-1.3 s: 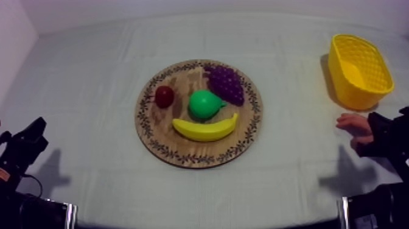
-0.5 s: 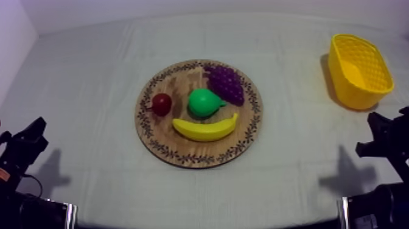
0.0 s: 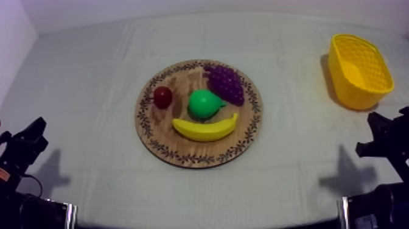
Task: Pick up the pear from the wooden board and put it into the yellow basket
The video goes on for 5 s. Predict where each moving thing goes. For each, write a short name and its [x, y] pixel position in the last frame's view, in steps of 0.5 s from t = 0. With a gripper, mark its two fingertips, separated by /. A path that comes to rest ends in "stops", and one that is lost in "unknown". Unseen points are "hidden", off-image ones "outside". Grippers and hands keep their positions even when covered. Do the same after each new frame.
right gripper: [369, 116]/[374, 113] [369, 116]/[374, 113] [369, 116]/[374, 113] [367, 118]/[373, 113] [379, 80]/[383, 73] [382, 44]/[385, 34] [351, 28]/[350, 18] [296, 76]/[292, 70] [244, 106]/[235, 93] [228, 111]/[221, 93] [212, 116]/[208, 93]

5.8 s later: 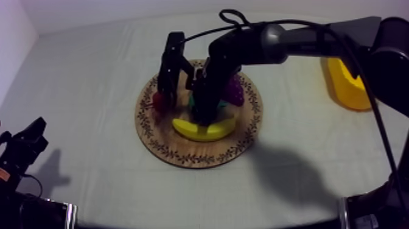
green toy pear: [205, 103] hidden hidden hidden [361, 51] [357, 66] [354, 71] [357, 73] stops
right gripper: [204, 121]/[203, 95] outside outside outside [351, 46]/[371, 53] [348, 57]/[372, 66] [352, 66]/[373, 74] [361, 78]/[374, 80] [370, 90]/[376, 85] [366, 108]/[374, 103] [363, 116]/[378, 111]

